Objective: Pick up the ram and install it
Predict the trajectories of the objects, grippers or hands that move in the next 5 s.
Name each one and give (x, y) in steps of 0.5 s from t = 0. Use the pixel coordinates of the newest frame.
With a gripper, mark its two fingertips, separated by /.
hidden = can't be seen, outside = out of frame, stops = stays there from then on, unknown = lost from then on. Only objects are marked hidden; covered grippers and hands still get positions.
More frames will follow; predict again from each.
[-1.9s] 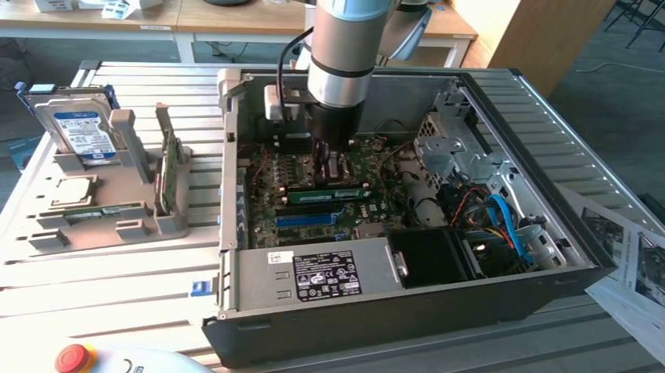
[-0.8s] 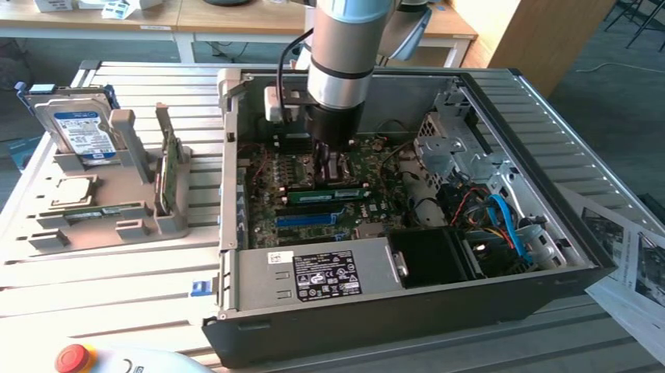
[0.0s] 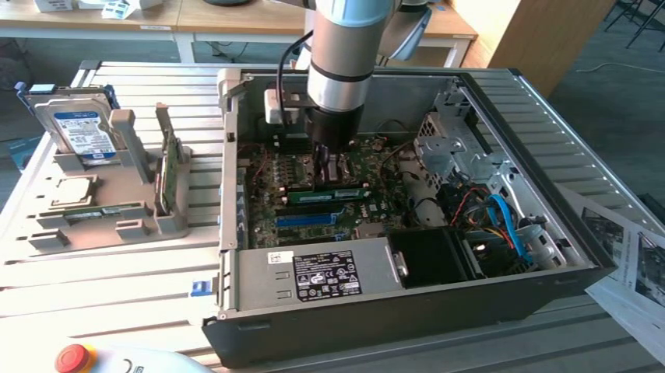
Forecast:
gripper: (317, 191)/(317, 191) (317, 191)/(317, 191) (317, 192)/(317, 192) (317, 192)/(317, 192) (317, 191)/(318, 191) (318, 188)/(318, 189) (318, 185)/(318, 185) (319, 181)/(319, 181) (319, 177)/(319, 178) stops

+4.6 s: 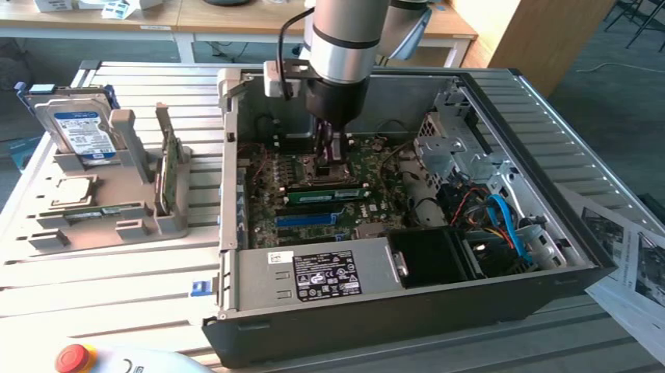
gripper: (320, 174)/(320, 174) (320, 172)/(320, 172) (320, 169)/(320, 169) (321, 165)/(321, 166) (321, 162)/(321, 162) (322, 159)/(322, 159) (322, 156)/(322, 156) (322, 153)/(323, 153) (323, 150)/(323, 150) (323, 146)/(323, 146) (324, 143)/(324, 143)

